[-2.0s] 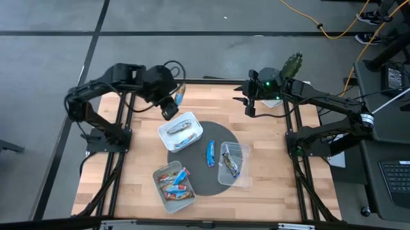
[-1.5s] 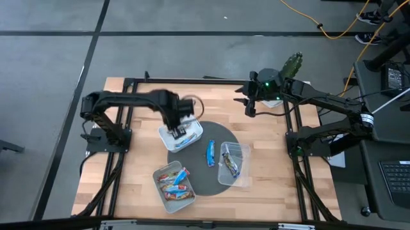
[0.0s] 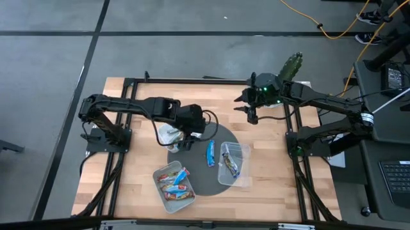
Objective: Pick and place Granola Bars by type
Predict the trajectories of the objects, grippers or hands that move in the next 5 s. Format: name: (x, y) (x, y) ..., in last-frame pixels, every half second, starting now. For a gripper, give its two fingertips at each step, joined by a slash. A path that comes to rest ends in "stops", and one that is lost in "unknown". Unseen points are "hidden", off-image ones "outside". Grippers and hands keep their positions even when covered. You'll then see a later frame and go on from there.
robot's left gripper: (202, 130)/(200, 139) (198, 125)/(196, 134) (170, 88)/(173, 98) (146, 63)/(154, 73) (155, 68)/(161, 79) (158, 70)/(164, 80) (158, 70)/(164, 80) (159, 71)/(164, 82) (159, 71)/(164, 82) (157, 72)/(162, 82) (155, 71)/(160, 82)
robot's right gripper: (235, 108)/(235, 101) (227, 129)/(224, 121) (213, 139)/(208, 130) (217, 150)/(209, 144) (217, 155)/(208, 150) (212, 155)/(203, 151) (213, 157)/(205, 154) (208, 153)/(206, 152) (209, 143)/(208, 143) (214, 123)/(214, 122) (244, 95)/(244, 94)

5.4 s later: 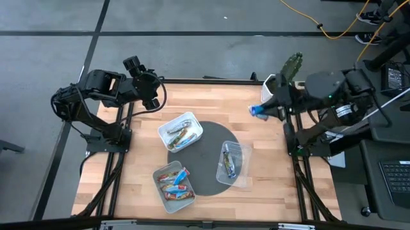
bright blue granola bar: (258, 112) (235, 139) (240, 145) (236, 148) (233, 150) (234, 153) stops
robot's left gripper: (154, 71)/(159, 82) (154, 71)/(159, 82) (154, 72)/(160, 82) (154, 72)/(160, 83) (154, 72)/(160, 83) (154, 73)/(159, 83) (133, 75)/(138, 85) (118, 83)/(120, 93) (128, 91)/(133, 98) (143, 112)/(142, 119) (160, 125)/(158, 133)
robot's right gripper: (256, 113)/(256, 111) (235, 139)/(234, 137) (240, 146)/(240, 144) (236, 150)/(236, 149) (233, 151)/(235, 150) (232, 156)/(237, 150) (235, 117)/(241, 106) (269, 66)/(280, 55) (276, 79)/(285, 69) (272, 79)/(281, 70) (265, 90)/(272, 81)

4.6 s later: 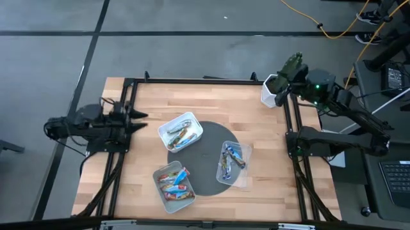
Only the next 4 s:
robot's left gripper: (148, 114)/(147, 122) (161, 126)/(159, 135) (164, 131)/(162, 139) stops
robot's right gripper: (269, 82)/(278, 72) (265, 92)/(271, 82) (262, 107)/(264, 96) (252, 124)/(254, 117) (253, 128)/(255, 118) (258, 142)/(257, 129) (260, 147)/(257, 134) stops

